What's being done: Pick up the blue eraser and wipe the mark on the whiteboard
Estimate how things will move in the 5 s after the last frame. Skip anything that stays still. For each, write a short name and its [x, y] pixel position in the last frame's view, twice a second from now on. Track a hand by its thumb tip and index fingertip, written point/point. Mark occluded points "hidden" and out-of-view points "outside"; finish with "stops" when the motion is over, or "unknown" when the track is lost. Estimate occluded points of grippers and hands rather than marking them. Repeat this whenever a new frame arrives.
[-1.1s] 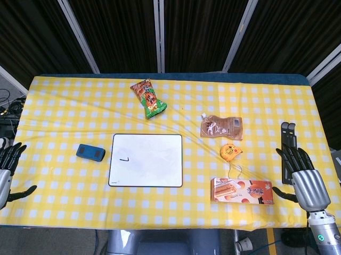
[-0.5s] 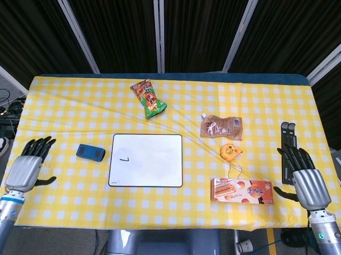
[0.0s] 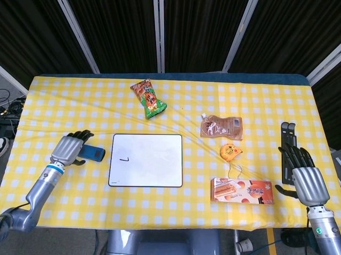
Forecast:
blue eraser: [91, 152] [90, 153] [93, 152] [111, 150] [128, 156] [132, 165] [128, 163] [129, 159] [136, 166] [127, 155] [130, 159]
left robot hand: [85, 161]/[94, 134] [88, 160]/[97, 140] [89, 160]/[96, 144] [106, 158]/[112, 142] [123, 164]/[131, 148] [127, 172]/[135, 158] [124, 171]/[131, 156] [125, 167]/[131, 152] [131, 174]/[139, 160] [125, 164]/[128, 149] [128, 167]/[130, 155]
right robot hand: [275, 185]/[278, 147] [278, 185]/[281, 147] [278, 185]/[282, 147] [278, 184]/[283, 146] [280, 183]/[286, 145] stops

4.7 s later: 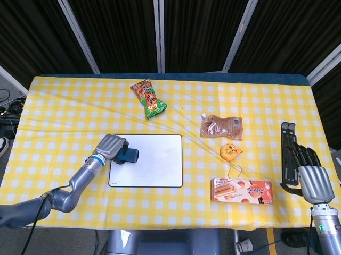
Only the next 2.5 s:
blue eraser: [125, 154] [134, 163] [134, 159] [140, 160] [145, 158] [98, 148]
left robot hand: [123, 163]/[125, 150] [131, 171]/[134, 158] [131, 167]/[134, 155] [137, 168]/[140, 156] [142, 167]/[144, 155] [95, 156]/[99, 143]

